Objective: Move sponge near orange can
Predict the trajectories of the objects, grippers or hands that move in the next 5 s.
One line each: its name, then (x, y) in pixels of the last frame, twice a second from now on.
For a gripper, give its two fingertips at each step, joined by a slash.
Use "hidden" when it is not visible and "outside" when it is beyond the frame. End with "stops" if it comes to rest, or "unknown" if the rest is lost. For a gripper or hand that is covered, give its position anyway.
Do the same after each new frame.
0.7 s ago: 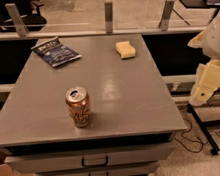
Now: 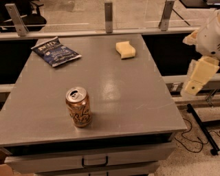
yellow sponge: (125, 50) (125, 50) (125, 50) (125, 50) (125, 50) (125, 50) (126, 49) (124, 48) (118, 45) (117, 47) (112, 63)
robot gripper with yellow fingers: (185, 96)/(184, 41) (169, 80)/(172, 31) (152, 65)/(159, 22) (142, 64)/(155, 26) (129, 61)/(144, 31) (122, 59)/(135, 39) (121, 57)/(128, 44) (121, 54)/(123, 47) (118, 48)/(118, 43) (117, 51)/(117, 45) (115, 66)/(114, 58)

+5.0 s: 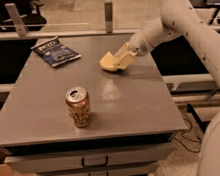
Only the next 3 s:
yellow sponge: (112, 63) (107, 78) (105, 87) (103, 92) (102, 94) (102, 96) (102, 97)
robot gripper with yellow fingers: (115, 66)/(114, 58) (114, 80)/(108, 72) (112, 88)/(105, 79) (110, 92)/(102, 83) (111, 97)/(100, 86) (115, 99)/(99, 80) (124, 95)/(100, 62)

